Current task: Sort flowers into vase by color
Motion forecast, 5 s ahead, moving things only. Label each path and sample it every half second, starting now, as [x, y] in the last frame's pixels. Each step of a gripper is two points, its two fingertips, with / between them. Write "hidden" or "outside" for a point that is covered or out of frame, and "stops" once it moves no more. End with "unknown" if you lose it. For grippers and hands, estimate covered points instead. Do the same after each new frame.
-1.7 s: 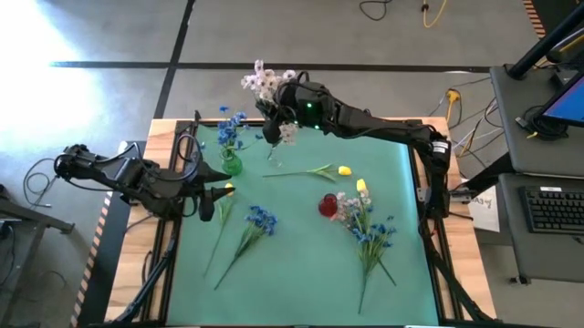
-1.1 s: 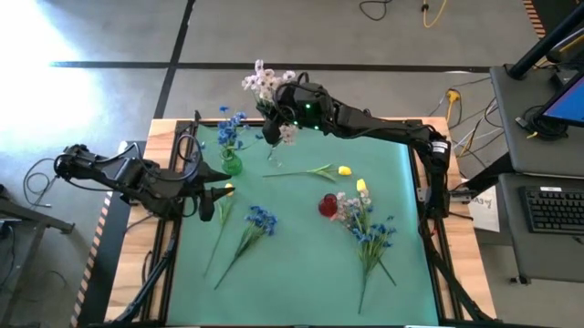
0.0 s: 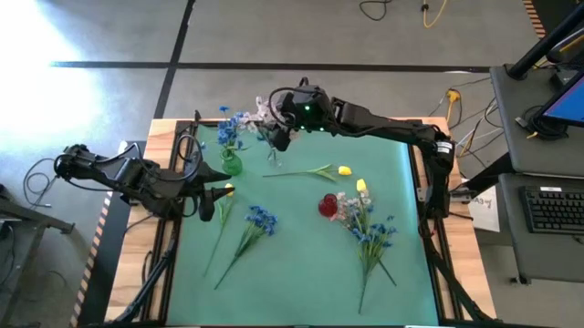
robot's left gripper: [231, 178]/[234, 188] [237, 182]/[240, 192] [255, 196]/[258, 206] [258, 208]/[259, 218] [243, 234]/[243, 245] [250, 240]/[250, 251] [253, 233]/[253, 245] [288, 214]/[288, 224] [290, 200]/[291, 209] [280, 194]/[280, 204] [277, 194]/[277, 203]
robot's right gripper: [265, 125]/[273, 110] [275, 124]/[284, 105] [301, 163]/[309, 143] [333, 228]/[346, 209] [358, 260]/[375, 245] [354, 250]/[368, 233] [337, 202]/[350, 185] [335, 184]/[348, 166] [326, 165]/[335, 148] [331, 164]/[335, 149] [328, 176]/[330, 161]

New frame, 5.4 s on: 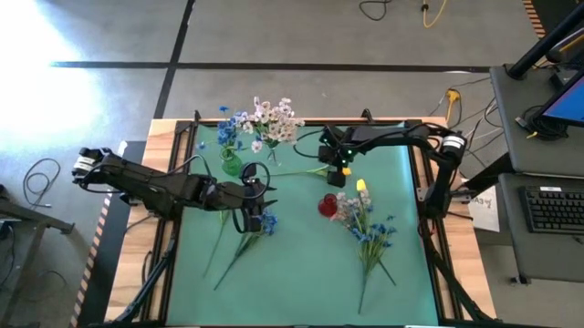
yellow tulip: [315, 172] [315, 172] [326, 163] [349, 164] [351, 191] [351, 197] [351, 200] [351, 200] [351, 200] [353, 207] [344, 216]
robot's left gripper: [276, 190]/[277, 199] [276, 190]/[277, 199] [277, 190]/[278, 199] [281, 188]/[283, 197] [305, 191]/[306, 207] [323, 195]/[323, 208] [324, 202]/[324, 203] [323, 186]/[323, 198] [321, 188]/[321, 189] [323, 200]/[323, 201] [318, 216]/[318, 216]
robot's right gripper: [328, 178]/[329, 165] [329, 173]/[329, 171] [342, 163]/[342, 163] [362, 168]/[362, 168] [365, 199]/[365, 198] [366, 202]/[366, 201] [365, 202]/[366, 201] [365, 202]/[365, 202] [364, 202]/[364, 202] [358, 197]/[360, 188] [364, 178]/[366, 165]

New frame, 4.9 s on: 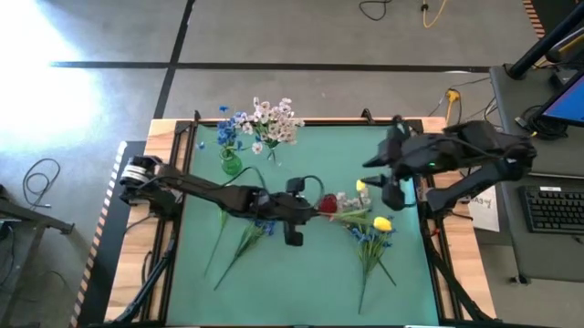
yellow tulip: [350, 218] [318, 210] [306, 200] [319, 205] [321, 201] [320, 199] [329, 184] [334, 178] stops
robot's left gripper: [319, 213]/[319, 213] [298, 211]/[298, 211] [292, 207]/[292, 207] [305, 210]/[305, 210] [305, 209]/[305, 209] [305, 208]/[305, 218] [291, 208]/[291, 223] [268, 204]/[269, 216] [261, 207]/[262, 219] stops
robot's right gripper: [361, 180]/[363, 168] [345, 191]/[347, 177] [308, 204]/[310, 189] [295, 215]/[297, 195] [296, 206]/[297, 201] [299, 204]/[299, 203] [321, 183]/[321, 183] [326, 178]/[326, 178] stops

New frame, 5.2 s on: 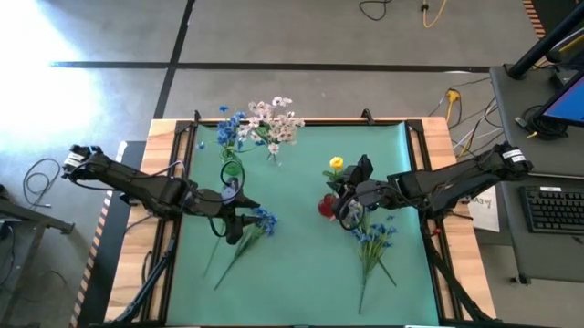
yellow tulip: [334, 178] [324, 174] [313, 171] stops
yellow tulip: [221, 223] [221, 223] [221, 223] [221, 223] [221, 223] [221, 223] [222, 223] [225, 225] [241, 232] [272, 244] [302, 256]
robot's left gripper: [260, 207]/[261, 219] [252, 208]/[255, 219] [219, 219]/[225, 227] [216, 221]/[224, 229] [216, 222]/[224, 230] [221, 226]/[226, 231] [222, 227]/[224, 229] [225, 229]/[225, 229] [233, 233]/[233, 233] [267, 243]/[267, 243] [286, 255]/[286, 255]
robot's right gripper: [327, 182]/[329, 179] [327, 187]/[334, 176] [329, 187]/[336, 175] [329, 189]/[336, 177] [333, 210]/[338, 199] [333, 213]/[338, 201] [333, 213]/[338, 201] [336, 223]/[340, 211] [339, 230]/[342, 216] [338, 235]/[342, 220] [314, 250]/[316, 233]

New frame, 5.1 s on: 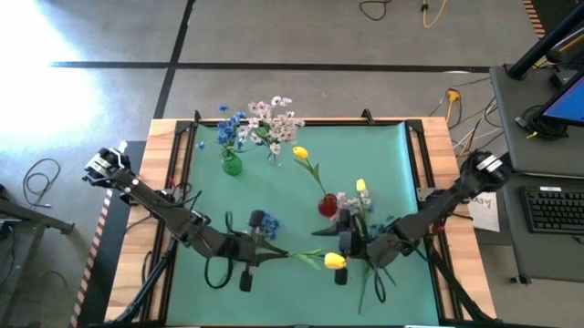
yellow tulip: [308, 258] [310, 252] [312, 245] [314, 239] [326, 222] [356, 183] [359, 178] [348, 182] [341, 191] [342, 195] [344, 197]
robot's left gripper: [288, 254]/[288, 254] [287, 248]/[287, 248] [294, 242]/[294, 242] [294, 241]/[294, 241] [291, 235]/[290, 244] [286, 228]/[286, 242] [285, 223]/[286, 236] [283, 222]/[284, 234] [270, 221]/[273, 231] [251, 232]/[254, 243] [242, 235]/[250, 248]
robot's right gripper: [309, 253]/[311, 235] [298, 252]/[300, 233] [296, 250]/[296, 233] [295, 240]/[295, 239] [304, 221]/[304, 220] [348, 186]/[348, 185] [347, 180]/[347, 179] [338, 184]/[339, 183] [335, 187]/[338, 184] [335, 191]/[340, 183] [335, 196]/[341, 184]

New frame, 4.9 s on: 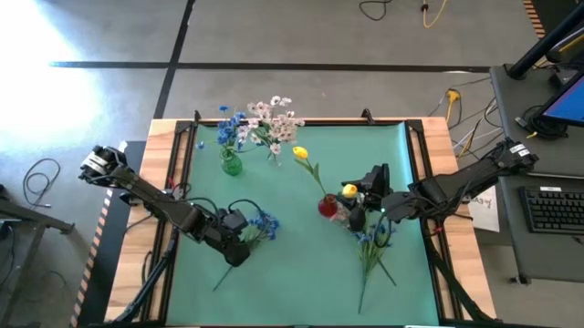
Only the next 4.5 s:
blue flower bunch: [252, 241] [252, 241] [252, 241] [252, 241] [256, 238] [250, 196] [230, 149] [217, 132] [212, 123] [211, 117]
robot's left gripper: [242, 234]/[250, 247] [244, 240]/[252, 252] [244, 240]/[252, 252] [247, 245]/[249, 248] [250, 245]/[250, 245] [250, 195]/[250, 195] [236, 157]/[236, 157] [220, 137]/[220, 137] [211, 125]/[211, 125] [215, 121]/[215, 121]

